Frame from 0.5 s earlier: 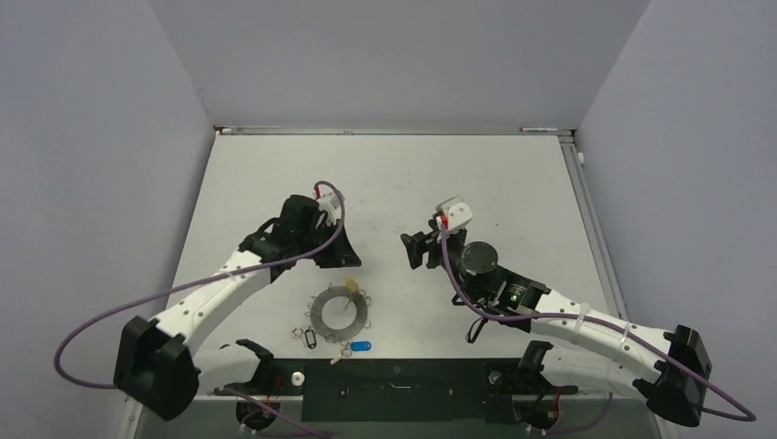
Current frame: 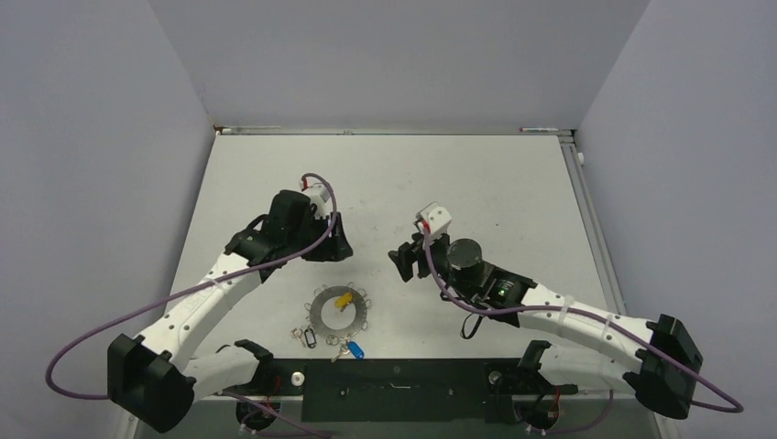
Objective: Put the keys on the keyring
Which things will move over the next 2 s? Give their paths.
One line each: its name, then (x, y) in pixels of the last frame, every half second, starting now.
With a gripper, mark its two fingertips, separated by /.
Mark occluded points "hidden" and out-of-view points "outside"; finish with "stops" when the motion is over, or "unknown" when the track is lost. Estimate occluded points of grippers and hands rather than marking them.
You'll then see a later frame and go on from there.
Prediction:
robot's left gripper: (332, 250)/(351, 252) (288, 252)/(324, 260) (284, 245)/(322, 253) (285, 246)/(323, 253) (277, 244)/(316, 250)
robot's right gripper: (390, 253)/(411, 236) (359, 290)/(378, 272) (377, 282)/(400, 272) (390, 286)/(419, 275) (424, 227)/(467, 220)

